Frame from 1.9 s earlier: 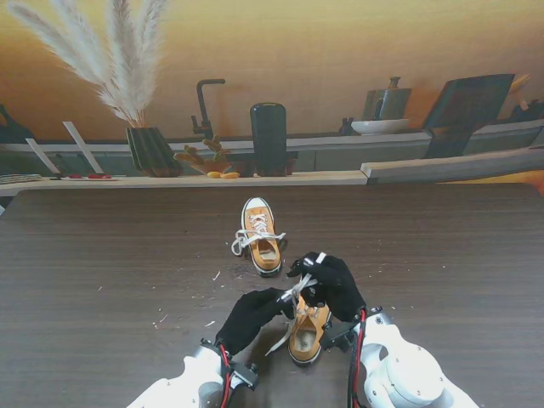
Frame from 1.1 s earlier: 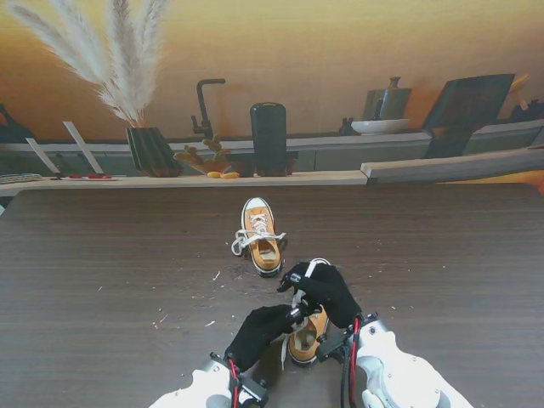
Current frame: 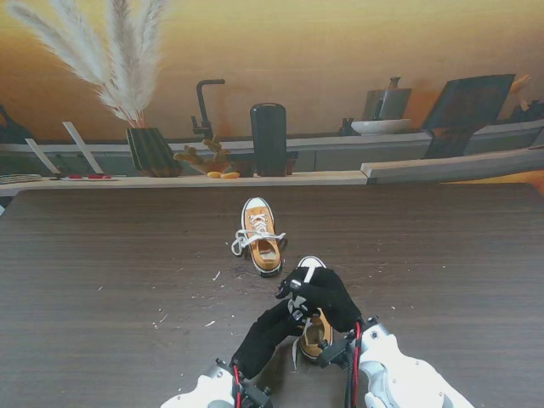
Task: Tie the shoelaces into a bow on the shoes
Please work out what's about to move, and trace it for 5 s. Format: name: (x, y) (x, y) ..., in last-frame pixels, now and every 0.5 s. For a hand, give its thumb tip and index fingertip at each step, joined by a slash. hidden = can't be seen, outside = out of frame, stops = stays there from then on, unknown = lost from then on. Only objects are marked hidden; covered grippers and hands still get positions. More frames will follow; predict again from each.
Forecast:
white shoelace: (304, 304) (303, 302) (301, 298) (298, 295) (295, 293) (292, 293) (290, 293) (288, 294) (288, 295) (291, 296) (295, 297)
left hand: (303, 313)/(304, 303) (295, 313)/(293, 292) (291, 312)/(284, 276) (286, 301)/(274, 264) (272, 287)/(269, 263) (254, 275)/(268, 267) (243, 266)/(252, 267) (242, 266)/(235, 265) (240, 266)/(233, 264) stops
right hand: (291, 283)/(277, 296) (290, 284)/(277, 296) (290, 286)/(277, 299) (290, 287)/(279, 300) (291, 289)/(280, 300) (292, 289)/(280, 301) (296, 289)/(285, 297) (301, 285)/(286, 287) (305, 280)/(290, 283) (315, 274)/(304, 282) (322, 274)/(321, 286)

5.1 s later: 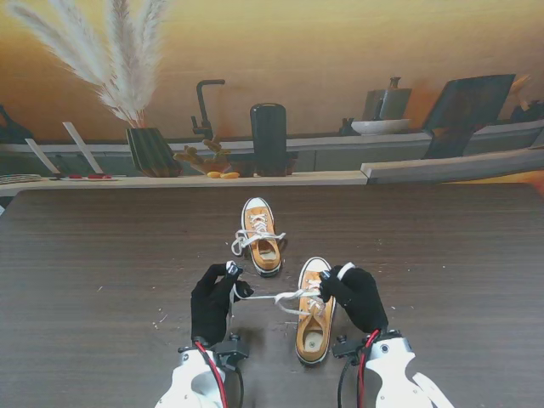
white shoelace: (296, 298) (300, 299) (303, 301) (305, 303) (306, 305) (307, 305) (307, 304) (309, 304) (312, 304) (310, 305) (309, 312)
left hand: (236, 267)/(230, 266) (235, 269)/(229, 269) (230, 274)/(223, 271) (227, 278)/(219, 274) (224, 282)/(215, 277) (219, 281)/(211, 277) (215, 279)/(207, 275) (216, 280)/(207, 274) (222, 287)/(213, 273) (206, 303)/(195, 292) (193, 305)/(173, 303)
right hand: (323, 274)/(324, 286) (327, 275)/(337, 278) (343, 275)/(355, 277) (356, 279)/(370, 279) (368, 284)/(382, 285) (375, 285)/(389, 286) (381, 285)/(394, 286) (383, 285)/(392, 292) (374, 285)/(380, 285) (376, 293)/(388, 290) (382, 295)/(409, 302)

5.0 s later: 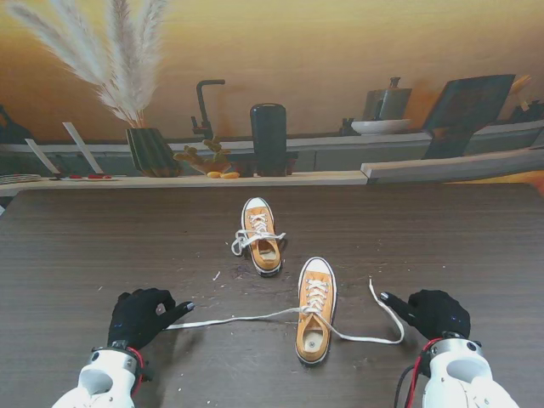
left hand: (193, 305)/(173, 303) (205, 313)/(196, 304) (218, 323)/(212, 312) (224, 329)/(219, 318) (226, 329)/(221, 318) (227, 328)/(223, 317) (238, 326)/(234, 312) (267, 336)/(260, 301) (280, 333)/(276, 298) (287, 327)/(287, 297) (291, 322)/(289, 300)
right hand: (382, 295)/(409, 302) (366, 312)/(376, 298) (348, 335)/(348, 309) (336, 341)/(335, 319) (336, 329)/(338, 315) (340, 314)/(343, 306) (337, 305)/(342, 299) (332, 307)/(337, 300) (332, 309)/(337, 302) stops

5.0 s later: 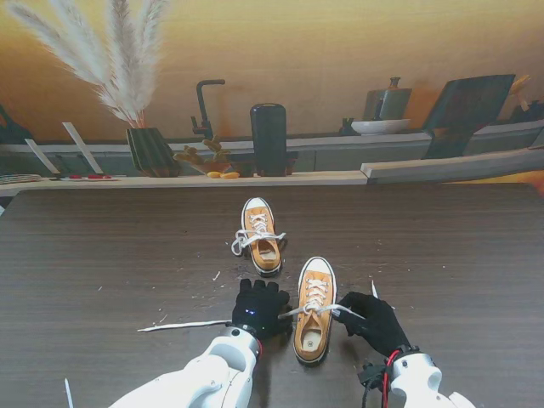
left hand: (291, 322)/(289, 300) (291, 315)/(291, 300) (290, 311)/(287, 300) (292, 303)/(284, 296) (284, 294)/(272, 290) (282, 286)/(277, 271) (301, 300)/(304, 274) (327, 318)/(329, 287) (319, 306)/(321, 291) (320, 298)/(322, 292) (323, 298)/(317, 292)
right hand: (333, 313)/(338, 305) (332, 314)/(338, 307) (330, 317)/(335, 309) (328, 318)/(334, 311) (331, 314)/(336, 306) (334, 301)/(339, 289) (333, 293)/(333, 282) (324, 294)/(321, 283) (313, 305)/(315, 290) (320, 325)/(318, 317) (329, 324)/(326, 314)

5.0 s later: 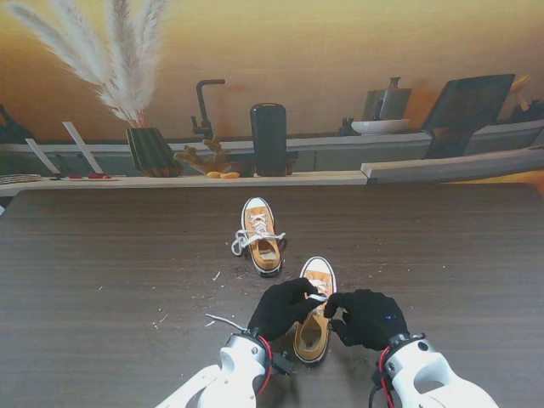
left hand: (323, 298)/(317, 292) (322, 297)/(314, 290) (322, 298)/(312, 292) (320, 302)/(309, 295) (319, 308)/(308, 298) (319, 310)/(308, 301) (317, 309)/(308, 298) (302, 302)/(294, 285) (283, 296)/(267, 278) (265, 318)/(254, 300) (266, 349)/(260, 332)
right hand: (330, 324)/(326, 314) (334, 321)/(322, 296) (332, 309)/(315, 278) (322, 296)/(310, 270) (314, 284)/(306, 266) (306, 280)/(303, 267) (305, 276)/(301, 270) (311, 272)/(299, 272) (316, 281)/(305, 278) (320, 285)/(309, 280) (324, 287)/(314, 280)

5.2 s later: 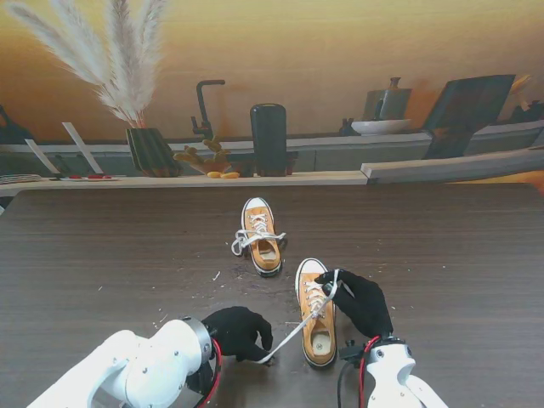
left hand: (272, 360)/(268, 344) (289, 365)/(286, 352) (289, 337)/(296, 351) (282, 312)/(291, 307) (291, 307)/(298, 302) (286, 296)/(296, 308) (283, 293)/(299, 295) (292, 301)/(301, 287) (297, 310)/(302, 285) (300, 319)/(303, 284) (302, 324)/(304, 283)
right hand: (325, 286)/(315, 280) (323, 286)/(314, 280) (319, 286)/(310, 280) (320, 285)/(311, 279) (317, 287)/(309, 281) (317, 288)/(310, 282) (315, 290)/(310, 287) (314, 290)/(306, 297) (307, 297)/(303, 297) (298, 306)/(301, 294) (292, 312)/(299, 292)

